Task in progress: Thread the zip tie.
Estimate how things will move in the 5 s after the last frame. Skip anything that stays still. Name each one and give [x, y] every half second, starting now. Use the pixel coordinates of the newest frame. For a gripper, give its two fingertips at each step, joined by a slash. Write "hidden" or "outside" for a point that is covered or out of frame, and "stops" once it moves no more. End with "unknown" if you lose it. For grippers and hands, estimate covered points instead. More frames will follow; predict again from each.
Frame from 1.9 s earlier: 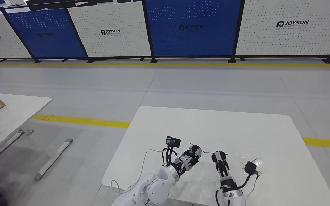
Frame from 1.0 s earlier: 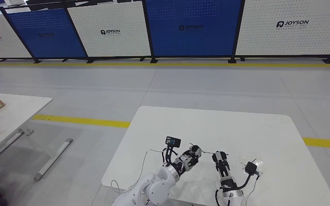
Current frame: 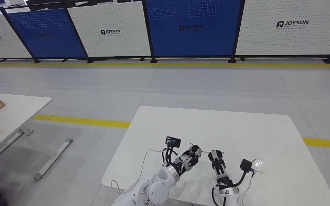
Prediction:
robot's left gripper: [202, 148]/[202, 148] [202, 148]/[202, 148] [203, 147]/[204, 147] [207, 149]/[207, 150] [202, 149]/[211, 151] [204, 149]/[208, 151] [207, 151]/[207, 151] [207, 152]/[208, 152] [206, 151]/[211, 153] [207, 152]/[207, 152] [206, 151]/[206, 151]

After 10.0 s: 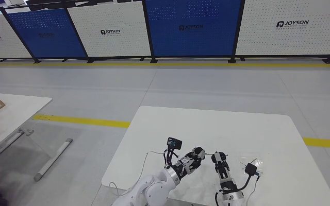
first black zip tie: [200, 151] [199, 149] [195, 143] [194, 141] [194, 140] [195, 140] [196, 140] [197, 141] [199, 143] [200, 144] [201, 145]
second black zip tie: [216, 154] [214, 153] [210, 145] [210, 142] [211, 141] [212, 141] [214, 141] [216, 142] [217, 144] [219, 146] [219, 146]
robot's left gripper: [206, 150]/[206, 150] [203, 148]/[204, 148] [198, 140]/[198, 140] [192, 134]/[192, 134] [195, 137]/[195, 137] [200, 139]/[200, 139] [199, 137]/[199, 137] [200, 138]/[201, 137] [202, 140]/[202, 140] [204, 142]/[204, 142] [204, 142]/[205, 142]
robot's right gripper: [216, 151]/[216, 152] [214, 151]/[216, 152] [214, 153]/[220, 159] [204, 154]/[219, 156] [203, 155]/[221, 154] [198, 154]/[219, 153] [201, 152]/[221, 153] [199, 151]/[217, 152] [204, 149]/[212, 149] [203, 146]/[211, 146] [205, 146]/[210, 145]

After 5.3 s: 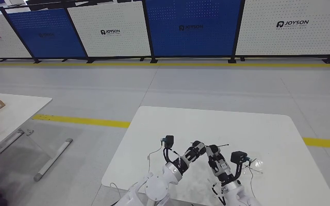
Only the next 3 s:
first black zip tie: [201, 145] [201, 145] [202, 144] [201, 144] [202, 147] [198, 142] [196, 139]
second black zip tie: [218, 146] [216, 145] [214, 145] [211, 146] [206, 149] [202, 145] [199, 142]
robot's left gripper: [204, 142]/[204, 142] [204, 142]/[204, 142] [206, 142]/[206, 142] [205, 141]/[205, 141] [207, 145]/[207, 145] [204, 143]/[204, 143] [196, 133]/[196, 132]
robot's right gripper: [206, 146]/[209, 145] [207, 146]/[207, 145] [206, 146]/[206, 146] [205, 146]/[205, 146] [204, 147]/[204, 147] [204, 147]/[205, 147] [228, 149]/[240, 151]

